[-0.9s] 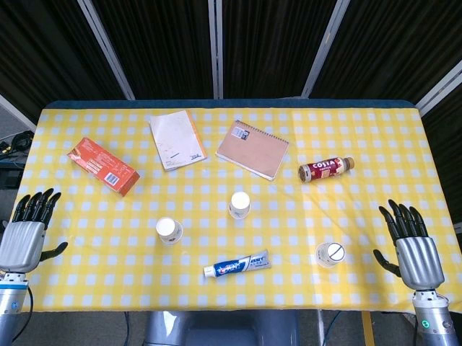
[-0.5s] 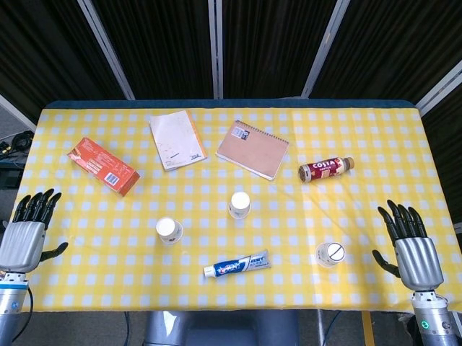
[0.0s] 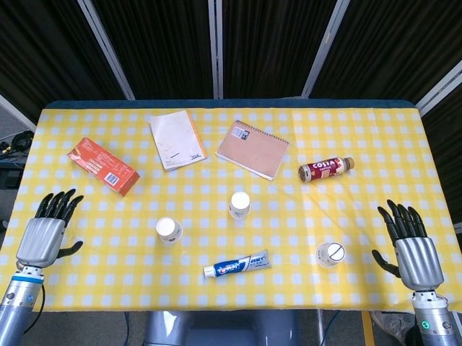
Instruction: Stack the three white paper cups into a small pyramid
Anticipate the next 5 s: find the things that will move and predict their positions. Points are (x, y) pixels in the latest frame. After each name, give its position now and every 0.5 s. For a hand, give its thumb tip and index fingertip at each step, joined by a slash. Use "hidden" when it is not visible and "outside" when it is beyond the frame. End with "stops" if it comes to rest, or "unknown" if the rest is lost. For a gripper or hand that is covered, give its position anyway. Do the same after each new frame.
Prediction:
white paper cup: (169, 230) (169, 230) (169, 230) (169, 229) (172, 224) (192, 206) (220, 204) (226, 207) stops
white paper cup: (240, 205) (240, 205) (240, 205) (240, 205) (240, 205) (240, 205) (248, 207) stops
left robot hand: (82, 242)/(82, 196) (123, 241)/(136, 210) (141, 239)/(155, 209) (155, 236)/(169, 210) (160, 229)/(171, 209) (180, 210)/(191, 190) (209, 206)/(221, 188) (204, 212)/(220, 182) (158, 222)/(171, 183) (106, 232)/(113, 190) (90, 236)/(93, 192)
right robot hand: (373, 251)/(378, 208) (373, 252)/(377, 208) (374, 251)/(380, 207) (375, 251)/(383, 206) (376, 251)/(384, 206) (385, 245)/(397, 199) (396, 239)/(411, 193) (395, 240)/(409, 195) (383, 246)/(393, 202) (364, 255)/(364, 217) (337, 265)/(330, 234)

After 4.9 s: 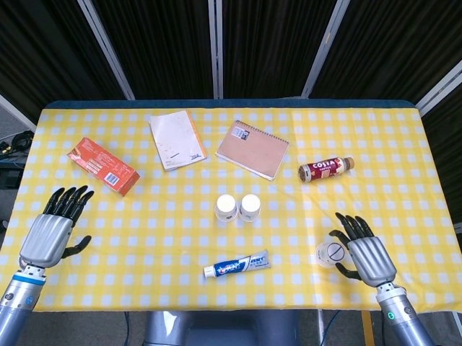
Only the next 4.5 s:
white paper cup with black line: (330, 254) (330, 254) (328, 252) (312, 233) (271, 211) (248, 203) (240, 200) stops
left robot hand: (90, 236)/(93, 192) (90, 236)/(93, 192) (89, 236)/(93, 191) (87, 234)/(89, 188) (80, 228)/(80, 183) (78, 227)/(77, 181) (77, 226)/(75, 180) (75, 225)/(73, 179) (73, 225)/(70, 180) (71, 228)/(68, 183)
right robot hand: (337, 265)/(331, 234) (336, 265)/(330, 238) (333, 263)/(328, 239) (318, 246)/(314, 222) (278, 223)/(271, 197) (254, 213)/(247, 189) (243, 209)/(236, 186) (242, 209)/(232, 179) (267, 213)/(257, 173) (305, 220)/(300, 178)

